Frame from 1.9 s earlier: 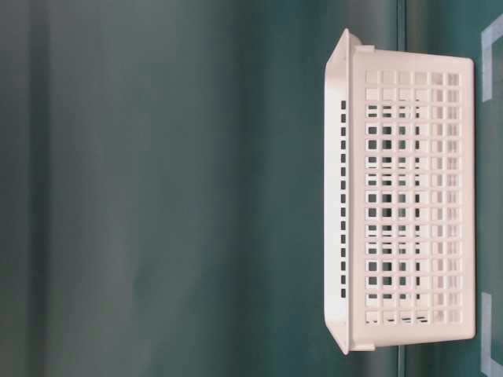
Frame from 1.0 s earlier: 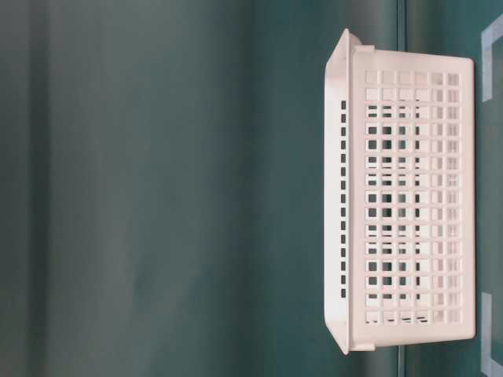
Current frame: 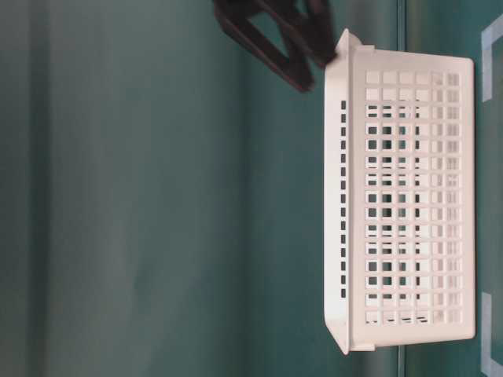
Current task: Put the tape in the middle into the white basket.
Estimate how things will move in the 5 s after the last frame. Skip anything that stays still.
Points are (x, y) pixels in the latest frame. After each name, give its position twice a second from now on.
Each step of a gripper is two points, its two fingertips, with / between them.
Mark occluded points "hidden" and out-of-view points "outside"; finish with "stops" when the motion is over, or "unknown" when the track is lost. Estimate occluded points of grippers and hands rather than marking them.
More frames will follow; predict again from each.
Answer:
black robot gripper: (330, 62)/(308, 89) (393, 88)/(362, 108) (455, 113)/(416, 128) (486, 141)/(462, 153) (501, 163)/(497, 174) outside outside outside outside outside outside

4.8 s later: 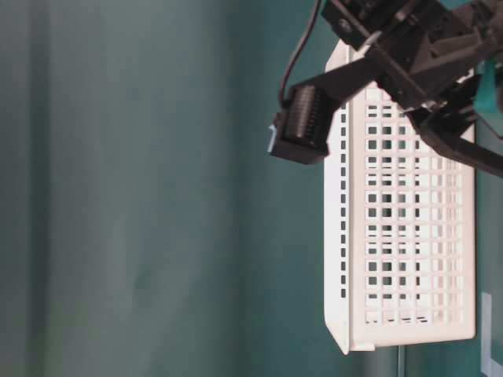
teal tape roll: hidden hidden hidden (335, 167) (292, 144) (290, 127) (302, 121) (361, 123) (441, 127) stops
black robot gripper: outside outside outside (349, 172)/(329, 172) (301, 153)/(293, 152) (296, 138)/(293, 136) (303, 133)/(300, 132) (308, 134)/(304, 134) (301, 144)/(297, 143) (297, 134)/(286, 142) (294, 116)/(276, 136)

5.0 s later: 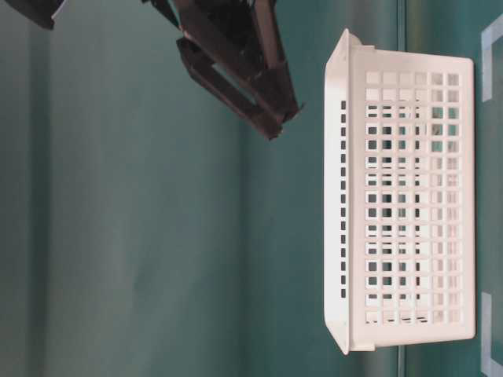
black robot gripper: (294, 115)/(275, 136) (276, 64)/(262, 95) (258, 14)/(248, 55) outside outside outside outside outside outside outside outside

